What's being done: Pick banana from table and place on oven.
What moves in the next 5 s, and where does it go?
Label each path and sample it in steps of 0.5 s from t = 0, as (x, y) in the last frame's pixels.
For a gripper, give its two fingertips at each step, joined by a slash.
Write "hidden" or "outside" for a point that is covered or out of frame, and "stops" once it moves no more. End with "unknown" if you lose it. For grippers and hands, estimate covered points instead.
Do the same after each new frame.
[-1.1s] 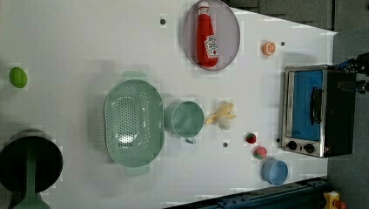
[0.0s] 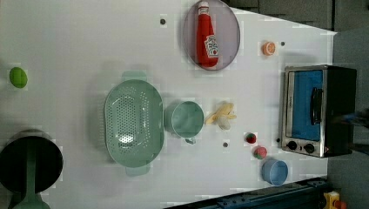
peeled toy banana: (222, 115) (222, 115) (222, 115) (222, 115) (222, 116) (232, 108) (277, 105) (340, 102) (364, 107) (360, 116) (354, 119)
black robot gripper: (333, 120)/(348, 146) (280, 108)/(295, 130) (245, 103)/(260, 122) (226, 107)/(239, 122) (216, 115)/(227, 123) (227, 109)/(236, 114) (273, 105)/(283, 112) (340, 98)/(347, 107) outside (355, 116)/(366, 123) (352, 114)/(364, 123)

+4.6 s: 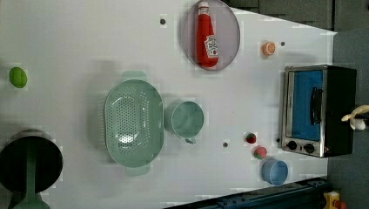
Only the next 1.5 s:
peeled toy banana: (358, 117) (352, 119) (346, 121) (346, 121)
black robot gripper: (355, 116)/(366, 123) (352, 113)/(364, 122) (349, 110)/(363, 122) outside

